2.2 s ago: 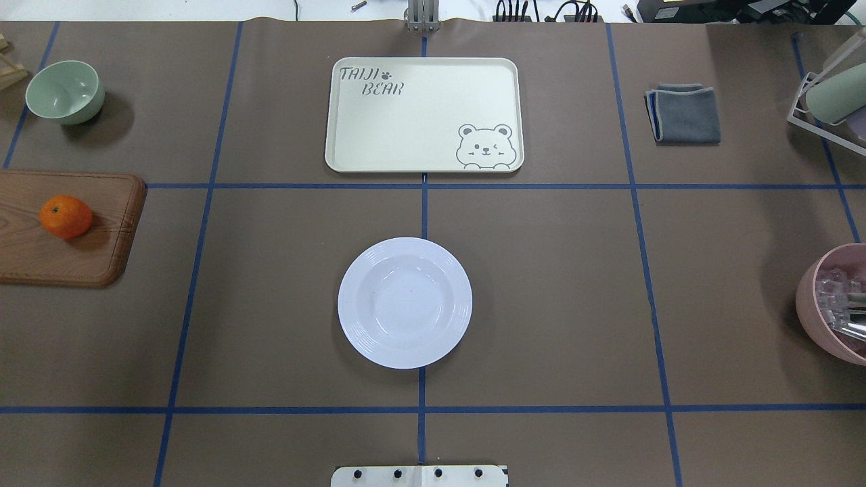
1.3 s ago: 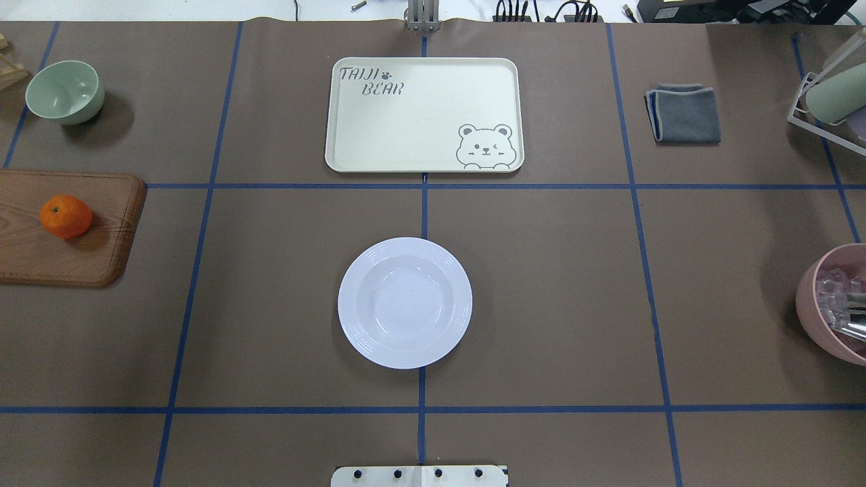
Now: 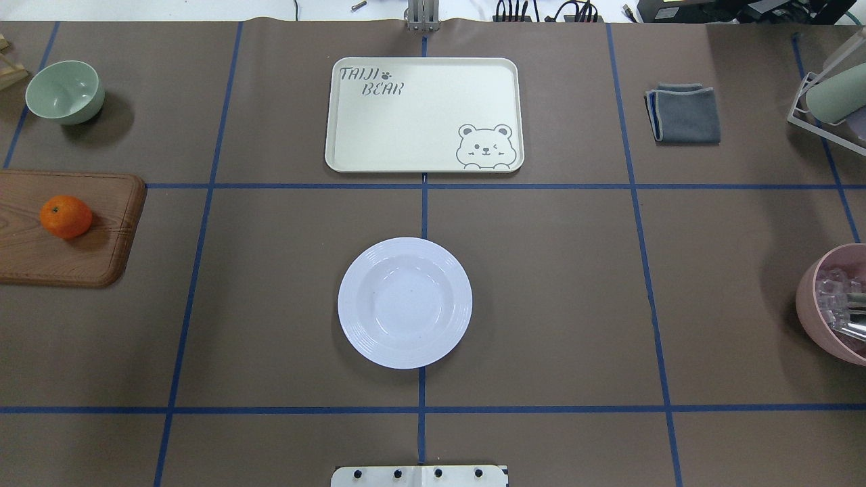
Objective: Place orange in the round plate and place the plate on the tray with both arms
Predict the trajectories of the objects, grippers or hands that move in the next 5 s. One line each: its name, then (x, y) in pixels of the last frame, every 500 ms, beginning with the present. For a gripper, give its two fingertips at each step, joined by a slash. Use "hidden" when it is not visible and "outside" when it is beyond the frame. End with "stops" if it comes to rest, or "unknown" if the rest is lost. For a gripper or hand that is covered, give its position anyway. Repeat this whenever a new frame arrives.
robot's left gripper: outside outside outside outside outside outside outside/(36, 181) (28, 191)/(81, 195) (30, 198)/(81, 201) (35, 202)/(86, 205) (40, 205)/(89, 209)

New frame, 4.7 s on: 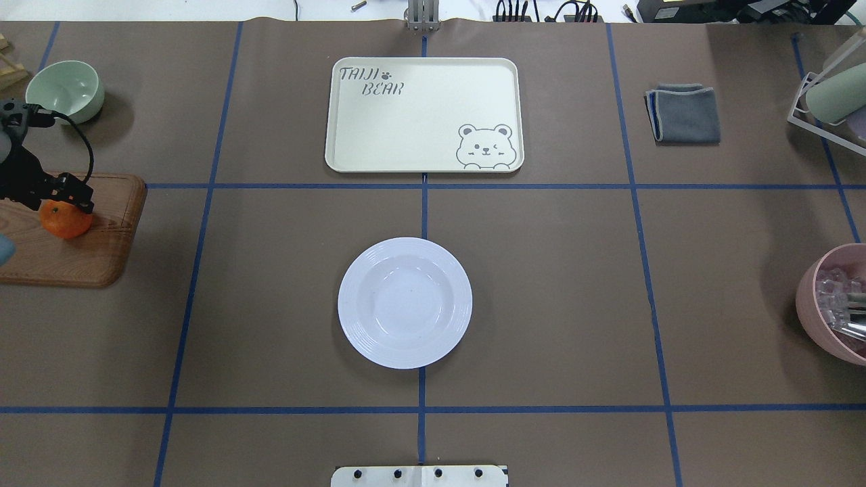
orange: (66, 216) (66, 216) (66, 217) (64, 220) (63, 220) (104, 196) (210, 173) (314, 205) (398, 266) (406, 299) (407, 302)
robot's left gripper: (39, 204)/(88, 208) (42, 206)/(90, 210) (41, 209)/(90, 213) (44, 217)/(88, 220) (43, 222)/(81, 224) (75, 192)/(115, 194) (205, 175)/(247, 170) (318, 209)/(361, 201) (383, 271)/(425, 267) (387, 301)/(427, 297) (385, 303)/(425, 299)

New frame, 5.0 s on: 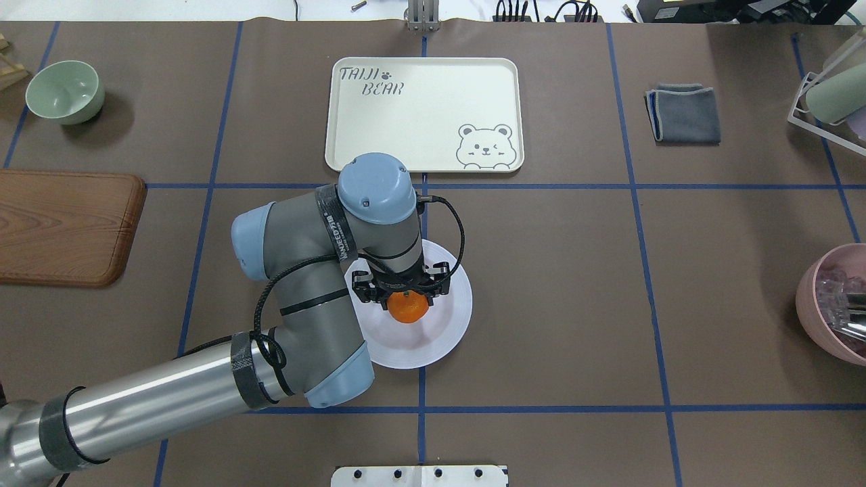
orange: (407, 302) (395, 297) stops
robot's left gripper: (385, 302)/(424, 299) (357, 293)/(409, 289) (321, 273)/(377, 266) (248, 217)/(306, 211) (190, 181)/(250, 177) (176, 170)/(235, 166) (164, 162)/(224, 160) (159, 157)/(218, 155) stops
robot's right gripper: outside outside (859, 160)/outside (726, 180)/(767, 185) (604, 187)/(645, 198) (505, 224)/(547, 236) (466, 247)/(506, 261) (455, 257)/(490, 271) (439, 271)/(474, 284) (440, 273)/(475, 287) (437, 282)/(473, 295)

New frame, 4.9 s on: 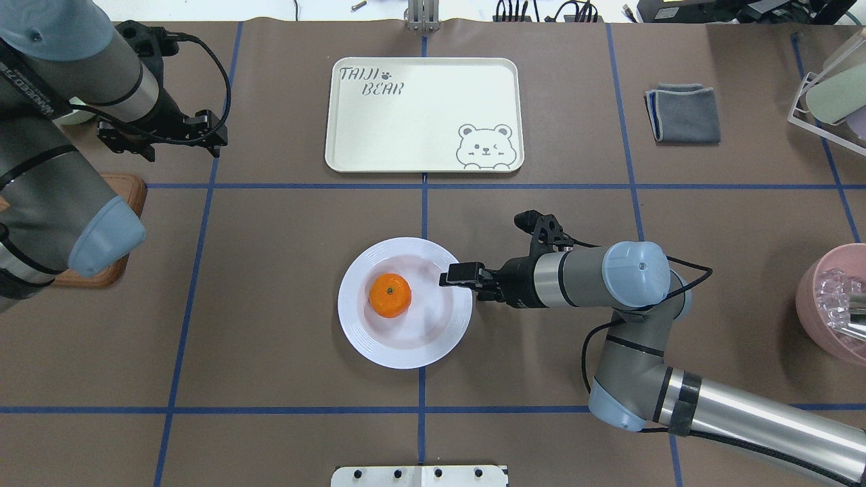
orange: (390, 295) (390, 295) (389, 295) (383, 295) (382, 295) (376, 294) (360, 283) (356, 254) (361, 213) (384, 142) (396, 104)
white round plate: (405, 302) (405, 302) (404, 302) (398, 304) (397, 304) (390, 302) (376, 294) (374, 266) (378, 225) (400, 150) (409, 111)
robot's left gripper: (156, 155)/(215, 152) (155, 156)/(214, 153) (154, 156)/(213, 153) (153, 157)/(212, 154) (153, 157)/(213, 154) (153, 157)/(212, 154) (152, 155)/(211, 152) (147, 149)/(206, 146) (124, 134)/(186, 133) (103, 124)/(166, 126) (94, 120)/(158, 123)
robot's right gripper: (439, 279)/(474, 293) (431, 285)/(467, 299) (419, 288)/(455, 302) (410, 295)/(446, 310) (410, 296)/(447, 310) (406, 294)/(437, 308) (406, 294)/(416, 299) (402, 281)/(406, 283) (414, 234)/(418, 237) (435, 150)/(440, 153) (444, 111)/(447, 115)

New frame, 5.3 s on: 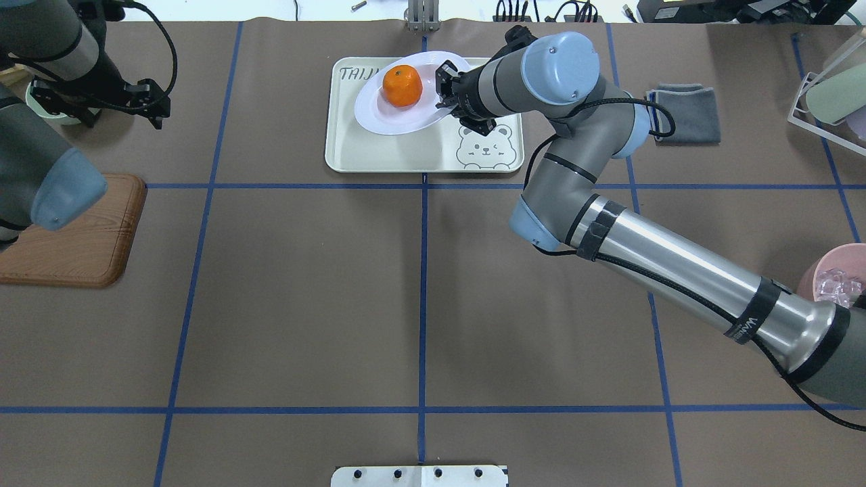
robot's left gripper: (93, 120)/(157, 123) (93, 122)/(157, 125) (93, 122)/(156, 125) (94, 123)/(157, 126) (94, 123)/(157, 126) (95, 122)/(158, 125) (95, 120)/(158, 123) (87, 121)/(150, 125) (25, 126)/(89, 134) outside outside
robot's right gripper: (438, 104)/(442, 109) (432, 101)/(436, 105) (432, 107)/(436, 111) (435, 106)/(438, 111) (440, 106)/(443, 110) (443, 104)/(451, 114) (462, 109)/(496, 136) (535, 108)/(580, 127) (698, 99)/(751, 103) (858, 132)/outside outside

